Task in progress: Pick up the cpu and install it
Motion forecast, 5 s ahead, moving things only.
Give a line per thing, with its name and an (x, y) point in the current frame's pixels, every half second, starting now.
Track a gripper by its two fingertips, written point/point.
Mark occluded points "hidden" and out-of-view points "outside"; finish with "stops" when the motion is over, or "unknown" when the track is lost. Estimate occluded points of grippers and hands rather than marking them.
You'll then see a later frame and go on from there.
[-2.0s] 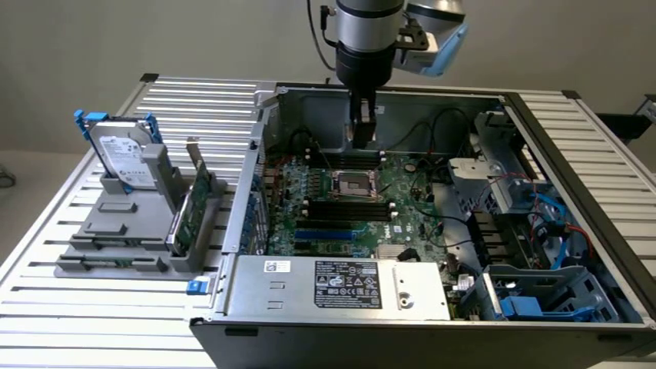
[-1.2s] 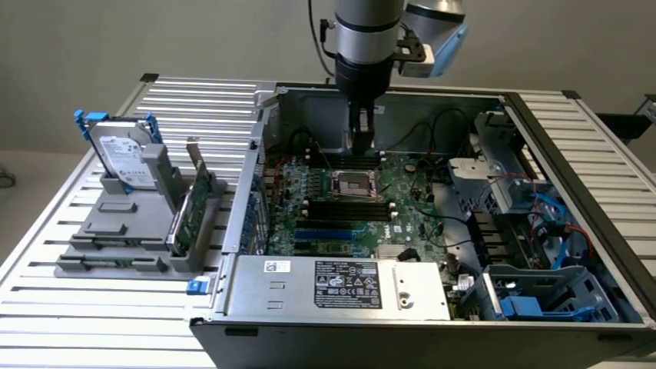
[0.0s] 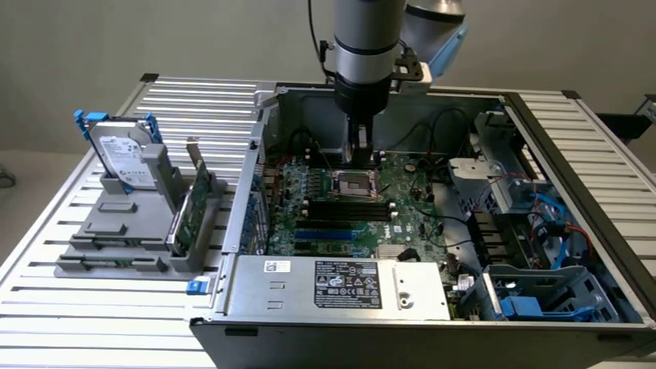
silver square CPU: (357, 157) (357, 162) (357, 167) (356, 171) (356, 175) (356, 178) stops
gripper: (358, 166)/(356, 145) (358, 171)/(356, 150) (358, 176)/(356, 155) (357, 180)/(356, 159) (357, 183)/(355, 163) (356, 187)/(355, 166) stops

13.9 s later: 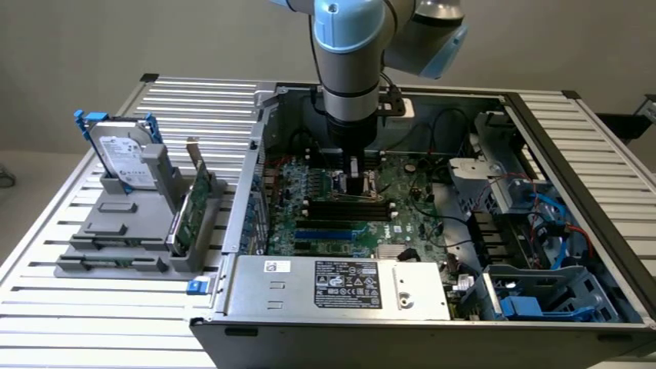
gripper: (355, 194)/(353, 171) (355, 194)/(353, 171) (355, 194)/(353, 171) (355, 193)/(353, 170) (356, 191)/(354, 168) (356, 186)/(354, 163) (357, 180)/(355, 157) (358, 171)/(356, 148) (359, 164)/(357, 141) (359, 159)/(358, 144) (364, 156)/(363, 147)

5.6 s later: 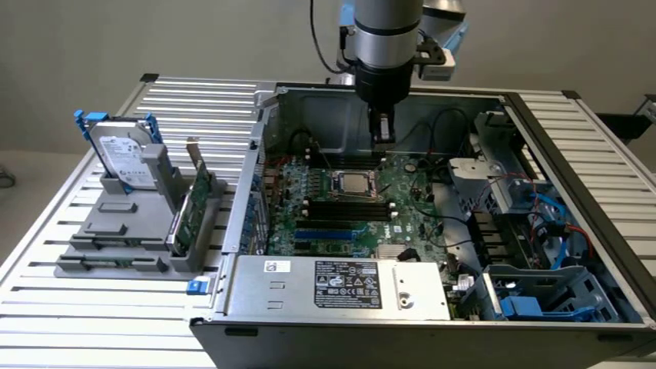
gripper: (379, 156)/(377, 147) (391, 154)/(390, 150) (403, 152)/(403, 151) (415, 152)/(415, 152) (416, 156)/(416, 156) (414, 160)/(414, 160) (413, 164)/(413, 163) (412, 166)/(412, 166) (412, 167)/(412, 166) (408, 167)/(408, 167) (404, 167)/(404, 166)

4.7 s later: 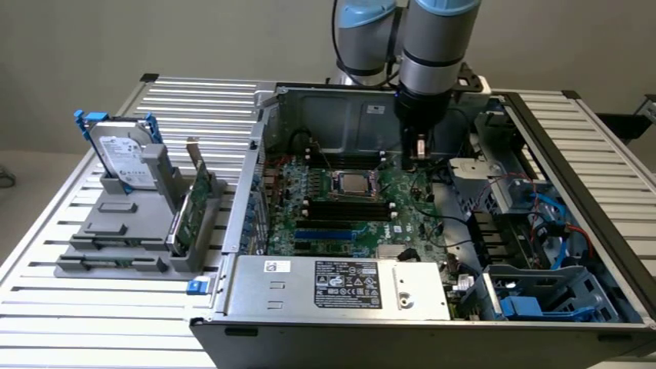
metal CPU socket retention frame: (378, 173) (377, 173) (376, 173) (375, 173) (374, 173) (370, 175) (364, 178) (358, 182) stops
gripper: (407, 167)/(407, 167) (403, 166)/(402, 166) (397, 165)/(397, 165) (391, 164)/(391, 164) (386, 164)/(386, 163) (381, 164)/(381, 163) (377, 164)/(377, 163) (371, 163)/(371, 163) (363, 163)/(363, 163) (355, 163)/(354, 163) (344, 163)/(344, 163)

